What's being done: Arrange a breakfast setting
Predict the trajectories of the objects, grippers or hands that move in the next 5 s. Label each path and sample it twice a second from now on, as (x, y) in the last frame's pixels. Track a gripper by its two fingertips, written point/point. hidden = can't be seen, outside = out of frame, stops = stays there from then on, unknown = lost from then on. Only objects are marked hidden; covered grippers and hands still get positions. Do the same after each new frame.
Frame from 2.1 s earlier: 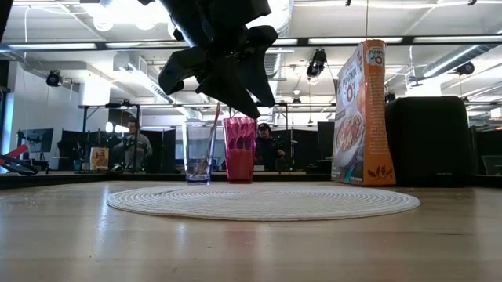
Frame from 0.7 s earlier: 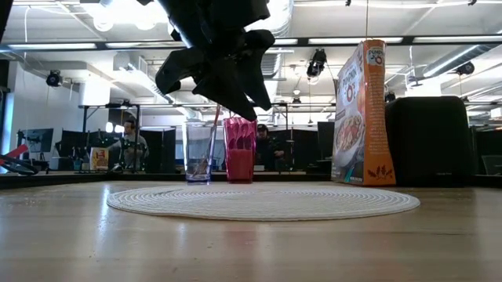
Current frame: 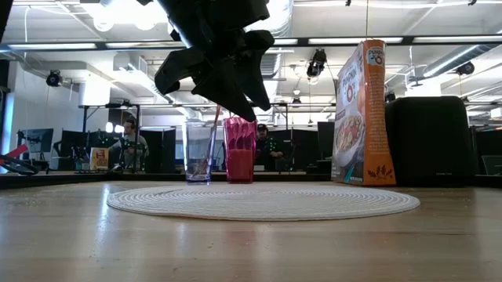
robot's left gripper: (267, 109)/(254, 118) (267, 109)/(254, 118) (267, 109)/(254, 118) (266, 109)/(254, 118) (261, 114)/(248, 123) (261, 115)/(249, 124) (261, 115)/(249, 124) (261, 115)/(249, 124) stops

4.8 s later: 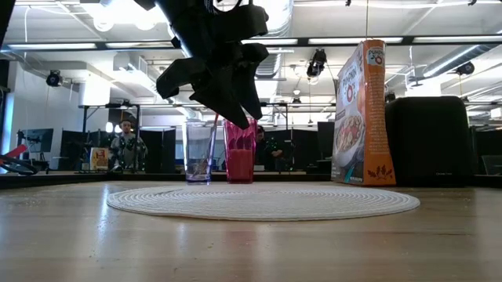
robot's left gripper: (259, 118)/(247, 126) (259, 118)/(247, 126) (259, 118)/(247, 126) (255, 120)/(247, 126) (184, 109)/(177, 109) (20, 54)/outside outside outside outside outside (78, 62)/(78, 62)
robot's right gripper: outside outside outside (496, 75)/outside (441, 84)/(448, 81) (405, 79)/(412, 75) (406, 81)/(413, 78) (412, 84)/(419, 81) (411, 84)/(417, 81) (410, 84)/(415, 81) (406, 82)/(411, 80)

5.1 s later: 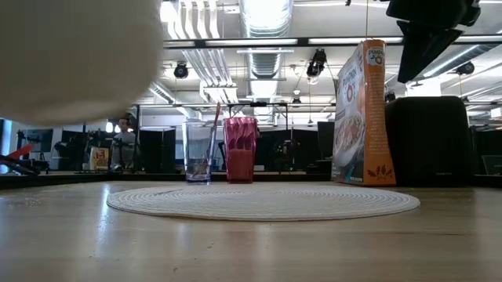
white bowl: (72, 55) (112, 92) (152, 130) (183, 160) stops
robot's left gripper: (116, 77)/(116, 77) (177, 121)/(177, 121) (186, 150)/(186, 150) (181, 127)/(180, 126) (102, 80)/(96, 73) outside outside outside outside outside (65, 31)/(65, 31)
robot's right gripper: (405, 82)/(410, 80) (403, 82)/(408, 80) (396, 79)/(402, 78) (392, 78)/(398, 78) (389, 78)/(395, 77) (386, 77)/(392, 77) (384, 76)/(390, 77) (379, 75)/(386, 76) (377, 73)/(384, 75) (374, 72)/(381, 75) (371, 71)/(379, 74)

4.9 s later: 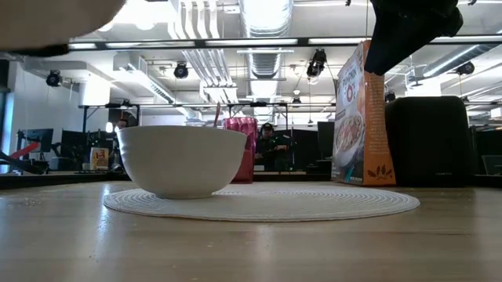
beige plate: (43, 13) (174, 11) (330, 59) (358, 112) (335, 142) (325, 163) (320, 182) (318, 189) stops
robot's left gripper: outside (224, 42)/(224, 42) (299, 81)/(299, 81) (315, 110)/(315, 110) (300, 129)/(300, 129) (294, 144)/(295, 144) (296, 144)/(299, 143) (265, 109)/(266, 106) (222, 112)/(220, 112) (210, 113)/(208, 114) (208, 113)/(204, 116)
robot's right gripper: (371, 71)/(379, 74) (367, 69)/(375, 72) (377, 70)/(382, 74) (387, 69)/(390, 73) (385, 67)/(387, 72) (384, 67)/(386, 72) (384, 67)/(386, 72) (383, 66)/(386, 71) (381, 64)/(383, 70) (377, 62)/(380, 68) (377, 61)/(380, 68)

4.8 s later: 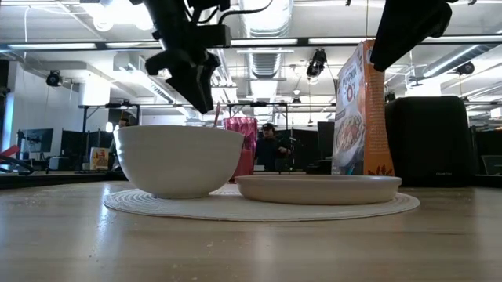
pink translucent cup: (240, 150) (240, 150) (240, 150) (240, 150) (240, 150) (240, 150) (242, 150) (244, 146) (243, 136) (245, 129) (246, 137)
robot's left gripper: (210, 110)/(205, 113) (210, 111)/(207, 114) (231, 99)/(226, 104) (213, 110)/(213, 113) (226, 110)/(224, 113) (239, 119)/(237, 123) (242, 128)/(242, 129) (240, 124)/(240, 124) (239, 111)/(239, 111) (234, 99)/(234, 99) (237, 110)/(237, 110)
robot's right gripper: (377, 62)/(380, 68) (376, 60)/(379, 67) (374, 59)/(377, 66) (367, 56)/(371, 63) (360, 54)/(364, 60) (360, 54)/(364, 60) (361, 54)/(365, 60) (361, 54)/(365, 60) (360, 54)/(364, 60) (359, 53)/(363, 59) (357, 50)/(361, 57)

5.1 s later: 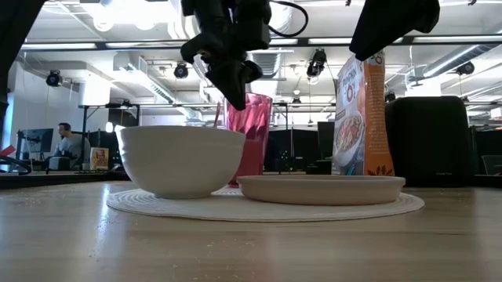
robot's left gripper: (240, 109)/(240, 109) (236, 109)/(235, 109) (233, 88)/(233, 88) (223, 62)/(223, 61) (195, 79)/(194, 79) (178, 104)/(178, 104) (177, 111)/(177, 109) (190, 91)/(190, 89) (180, 93)/(179, 91) (180, 86)/(180, 85) (181, 87)/(180, 87)
robot's right gripper: (357, 50)/(361, 57) (356, 50)/(361, 57) (354, 48)/(359, 55) (354, 48)/(359, 55) (353, 47)/(358, 54) (350, 44)/(355, 52) (350, 44)/(355, 52) (350, 44)/(355, 52) (349, 43)/(354, 51) (338, 35)/(344, 45) (321, 35)/(329, 45)

